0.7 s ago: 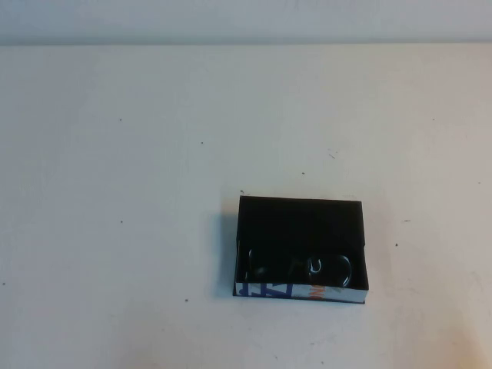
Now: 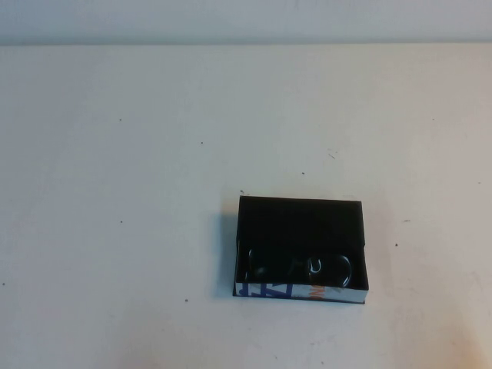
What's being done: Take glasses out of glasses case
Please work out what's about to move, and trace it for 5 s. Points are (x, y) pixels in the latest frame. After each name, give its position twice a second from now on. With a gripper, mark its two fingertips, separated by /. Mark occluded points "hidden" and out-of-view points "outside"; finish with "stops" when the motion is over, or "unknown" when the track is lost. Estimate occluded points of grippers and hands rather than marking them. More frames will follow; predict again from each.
black-framed glasses: (299, 269) (299, 269) (299, 269) (299, 269) (299, 269) (300, 275) (301, 279) (301, 279) (320, 253) (367, 187) (395, 206)
black robot gripper: outside outside outside outside (434, 191)/(440, 210) (382, 238)/(372, 237) (335, 279)/(317, 264) (311, 298)/(298, 281) (325, 268)/(315, 251) (360, 193)/(348, 172) (386, 208)/(374, 185)

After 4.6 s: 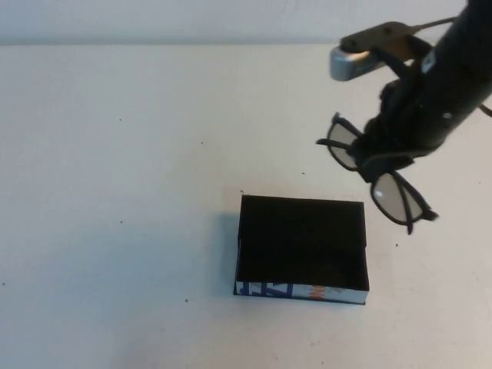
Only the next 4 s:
black-framed glasses: (376, 174) (400, 215) (425, 256) (444, 287) stops
black robot gripper: (367, 178)/(354, 157) (391, 215)/(379, 192) (415, 252)/(404, 227) (442, 268)/(433, 243) (474, 212)/(471, 196) outside outside outside outside

